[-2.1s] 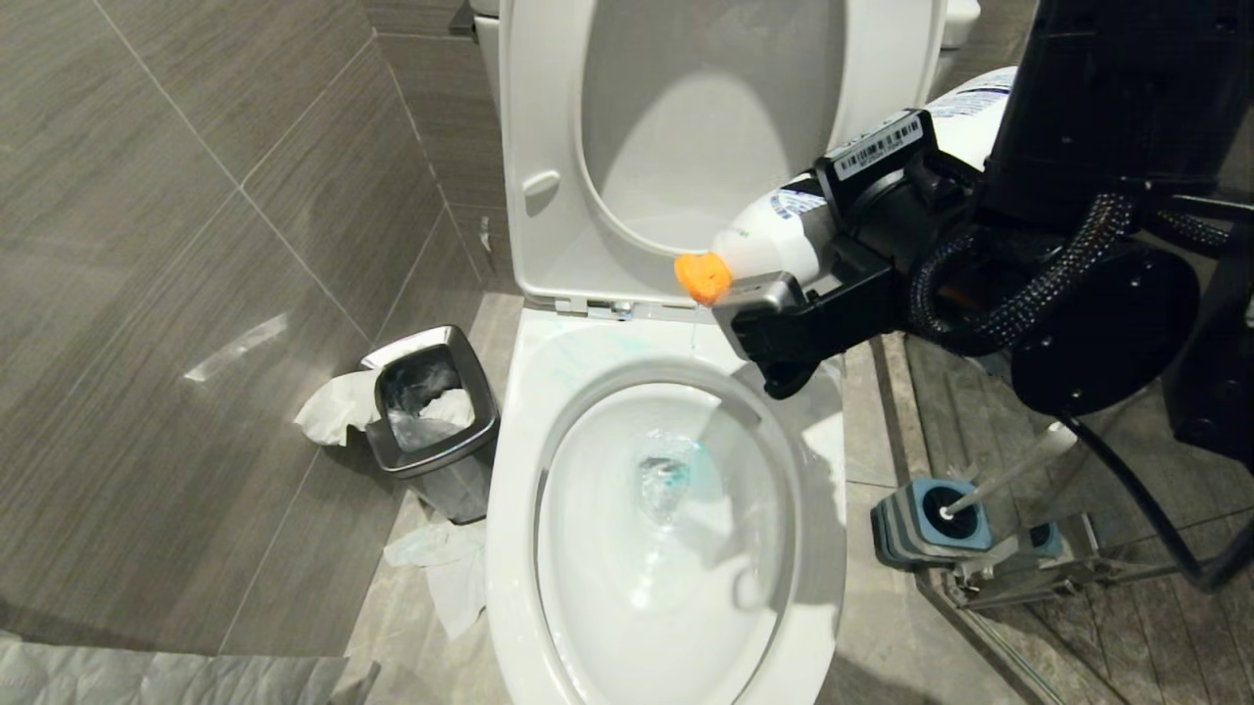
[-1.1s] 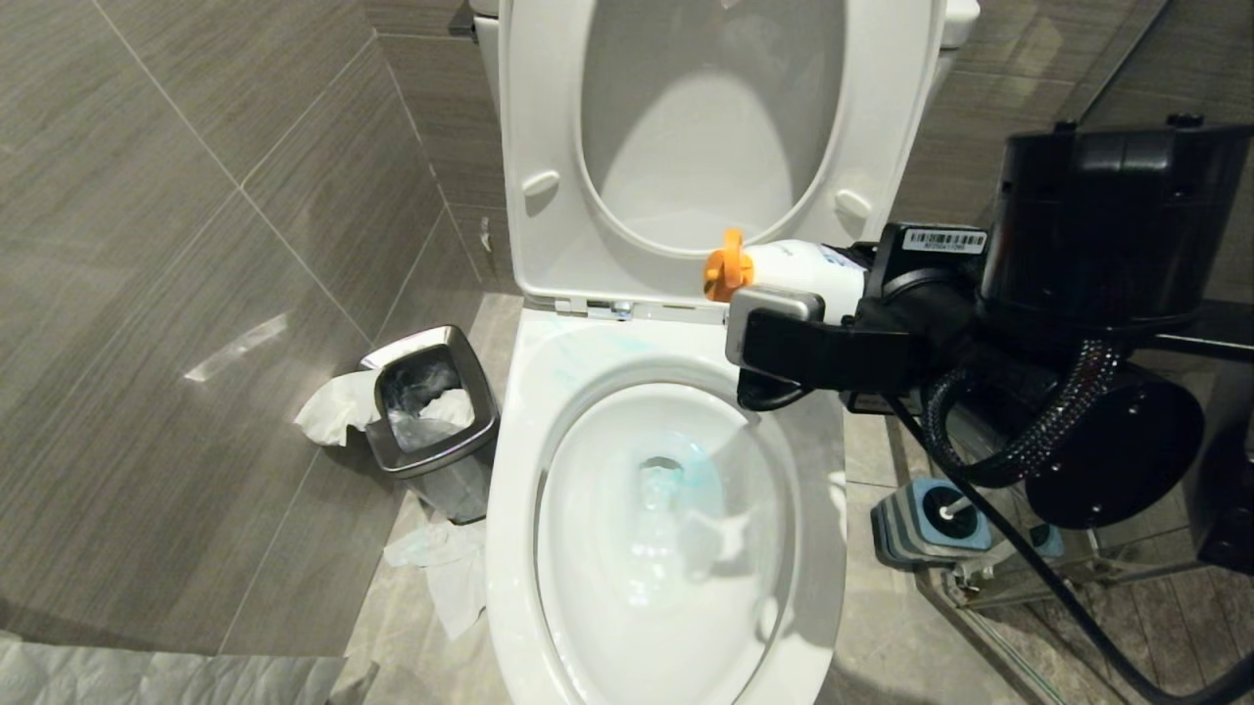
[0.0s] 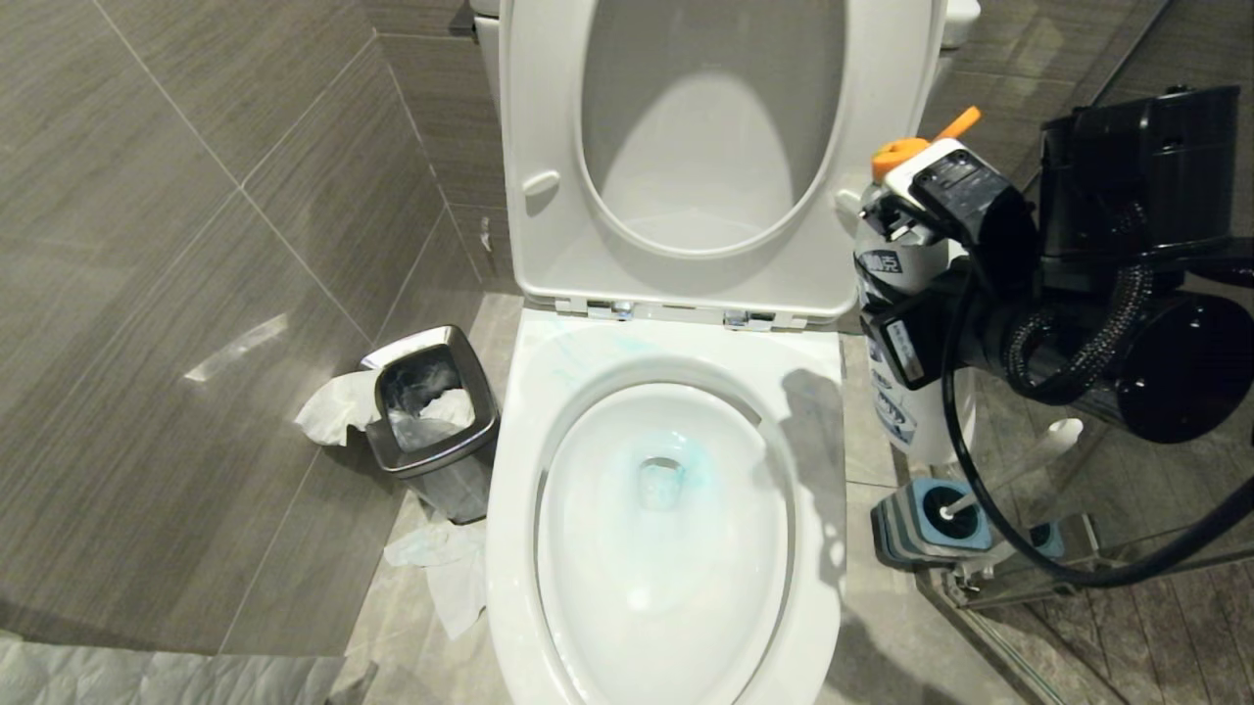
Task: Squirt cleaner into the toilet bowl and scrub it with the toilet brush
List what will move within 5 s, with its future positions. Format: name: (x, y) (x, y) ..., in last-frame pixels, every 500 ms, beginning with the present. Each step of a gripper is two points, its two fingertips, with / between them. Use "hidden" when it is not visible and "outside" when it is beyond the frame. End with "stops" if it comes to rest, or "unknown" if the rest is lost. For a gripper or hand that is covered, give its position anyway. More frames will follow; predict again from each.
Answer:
white cleaner bottle with orange cap: (921, 319) (993, 336) (979, 367) (934, 389) (882, 401) (853, 410) (837, 419) (836, 417) hidden hidden hidden
toilet brush with white handle: (995, 482) (995, 482) (995, 482) (995, 482) (995, 482) (995, 482) (995, 482) (1001, 478) (1033, 458) (1065, 444) (1078, 441)
robot's right gripper: (871, 286)/(929, 253) (948, 302)/(1004, 285) (958, 339)/(1009, 326) (902, 349)/(945, 341) (852, 358)/(888, 352) (829, 365)/(862, 360) (807, 382)/(840, 376) (804, 375)/(836, 369) (800, 366)/(832, 360) (801, 344)/(833, 338) (805, 323)/(837, 318)

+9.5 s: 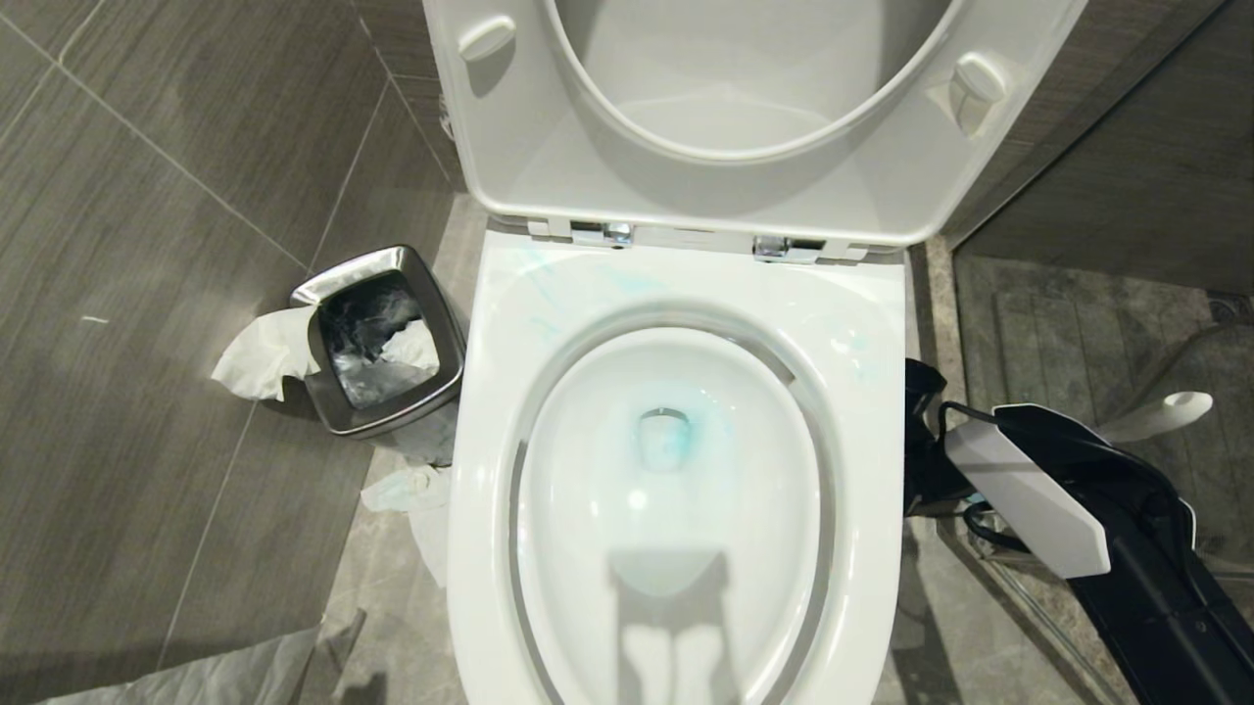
robot's right gripper: (795, 326)/(844, 317) (796, 353)/(853, 339) (816, 364)/(882, 348) (847, 379)/(907, 365) (909, 379)/(911, 379) (948, 435)/(950, 434) (1031, 481)/(1033, 480) (1069, 371)/(1071, 371) (1075, 378)/(1077, 378) (1119, 506)/(1121, 506) (1167, 540)/(1170, 539)

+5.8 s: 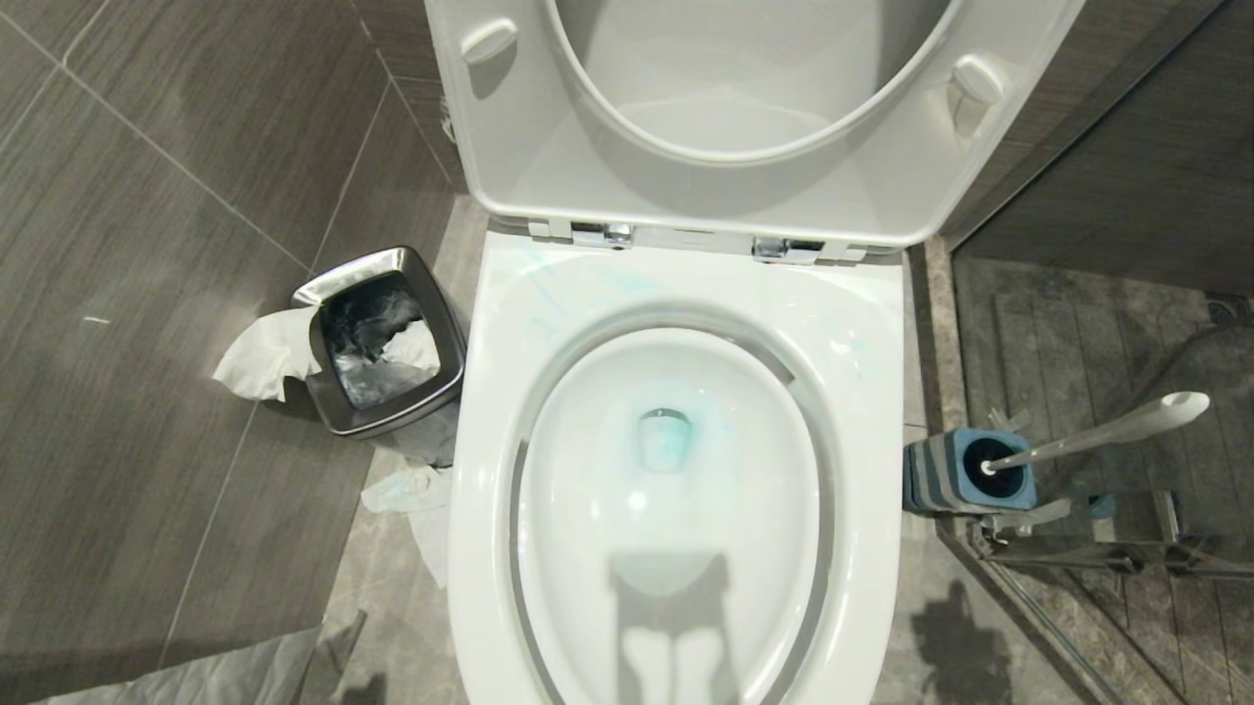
robot's right gripper: outside outside outside outside outside outside outside (1213, 621)/(1216, 620) (1169, 581)/(1171, 581) (1129, 590)/(1132, 590) (1091, 576)/(1163, 571)

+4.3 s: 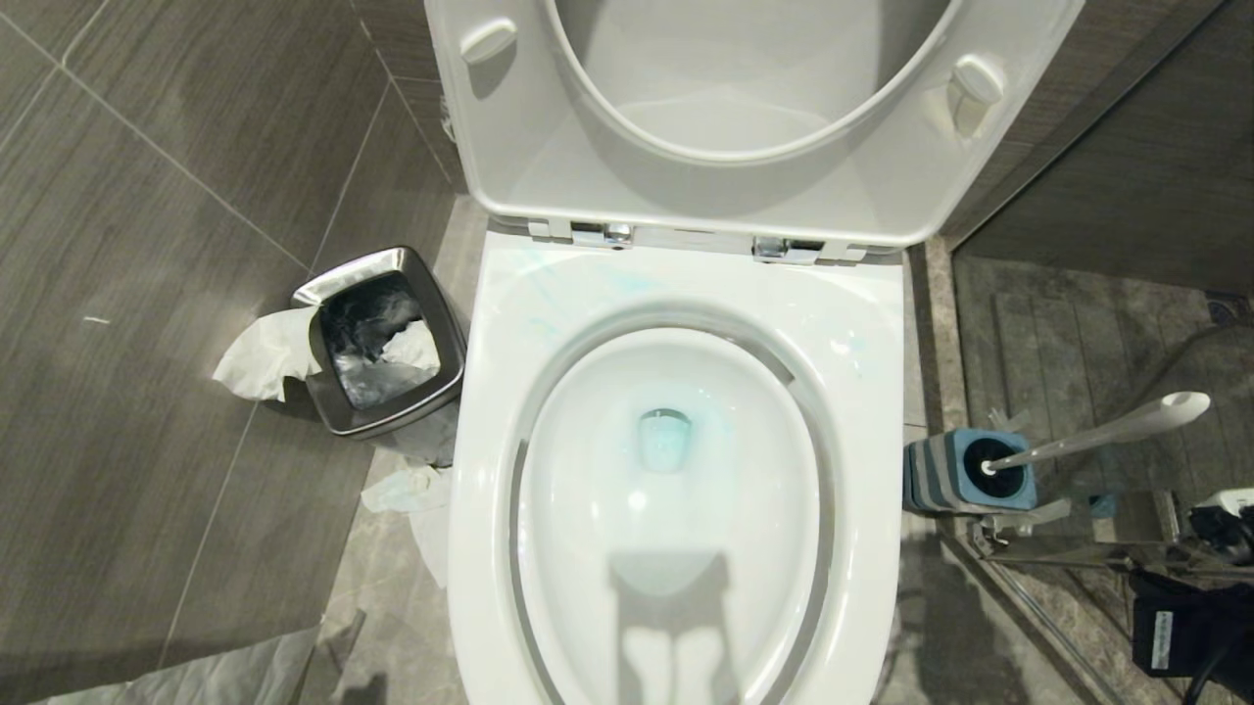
robot's right gripper: (1135, 565)/(1137, 565) (1102, 577)/(1155, 575) (1080, 566)/(1176, 548) (1087, 576)/(1202, 555) (1069, 535)/(1191, 542) (1043, 476)/(1149, 475) (1042, 452)/(1146, 446) (1030, 428)/(1132, 420) (1015, 421)/(1117, 413) (1017, 401)/(1120, 392) (1044, 401)/(1100, 396)

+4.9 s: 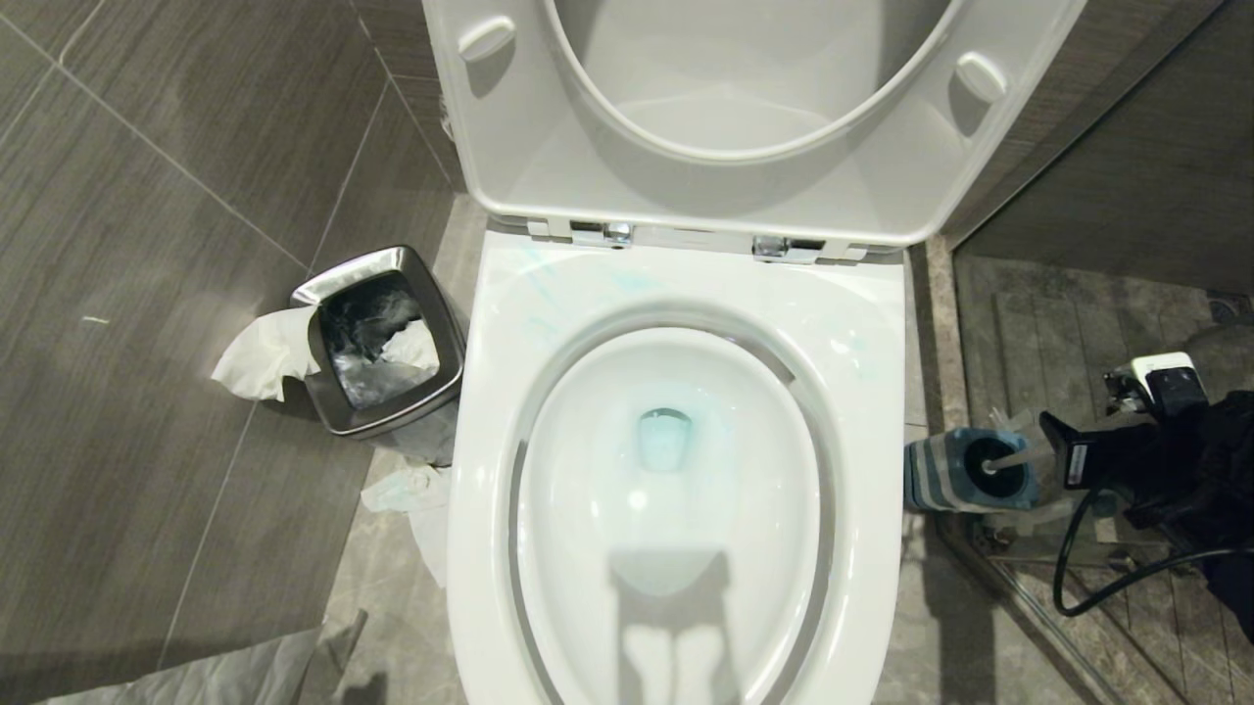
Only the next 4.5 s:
toilet brush with white handle: (1078, 439) (1078, 435) (1091, 429) (1119, 419) (1144, 400) (1161, 379) (1185, 361) (1206, 354) stops
robot's right gripper: (1040, 402)/(1102, 397) (1064, 395)/(1085, 394) (1076, 405)/(1096, 404) (1111, 385)/(1131, 385) (1155, 347)/(1178, 347) (1214, 300)/(1237, 301) outside outside outside outside

